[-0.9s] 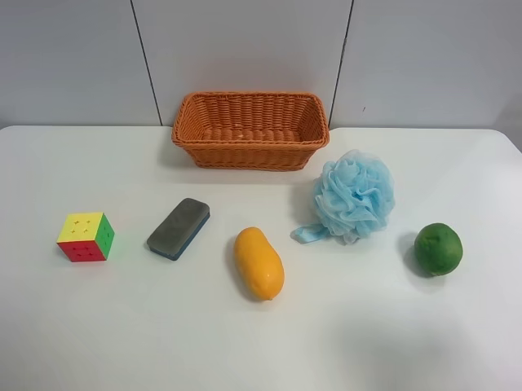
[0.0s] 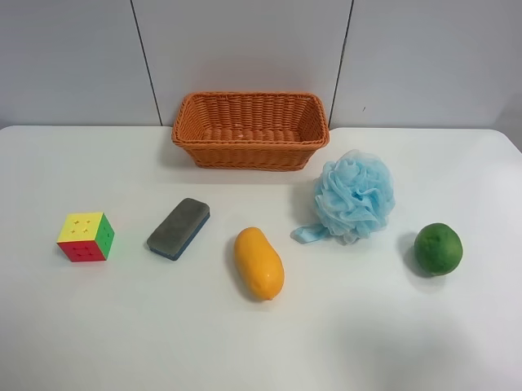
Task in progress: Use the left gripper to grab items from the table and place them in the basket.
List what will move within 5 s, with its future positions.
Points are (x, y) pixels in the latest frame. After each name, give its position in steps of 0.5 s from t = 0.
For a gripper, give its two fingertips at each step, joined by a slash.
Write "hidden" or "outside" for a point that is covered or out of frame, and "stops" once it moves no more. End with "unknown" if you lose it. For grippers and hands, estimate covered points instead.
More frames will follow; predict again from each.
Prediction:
gray and blue board eraser: (179, 229) (179, 229) (179, 229) (179, 229) (179, 229) (179, 229) (179, 218) (183, 175) (195, 132) (236, 93) (245, 124)
black robot gripper: outside outside outside outside (151, 211)/(205, 234) (159, 222)/(201, 239) (166, 220)/(199, 233) (167, 179)/(200, 191) (179, 137)/(211, 147) (224, 98)/(252, 105) (227, 120)/(258, 131)

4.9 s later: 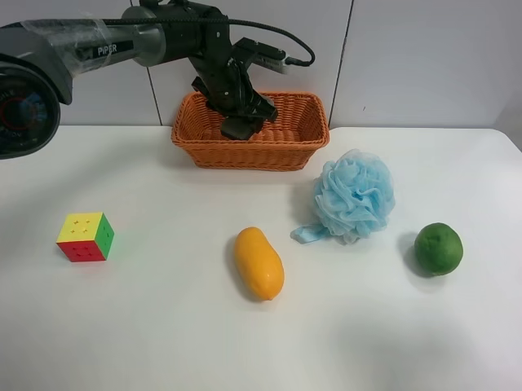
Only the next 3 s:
gray and blue board eraser: (245, 120) (245, 135) stops
black robot gripper: (232, 126)/(259, 133) (211, 102)/(256, 124) (138, 23)/(200, 46) outside outside outside outside

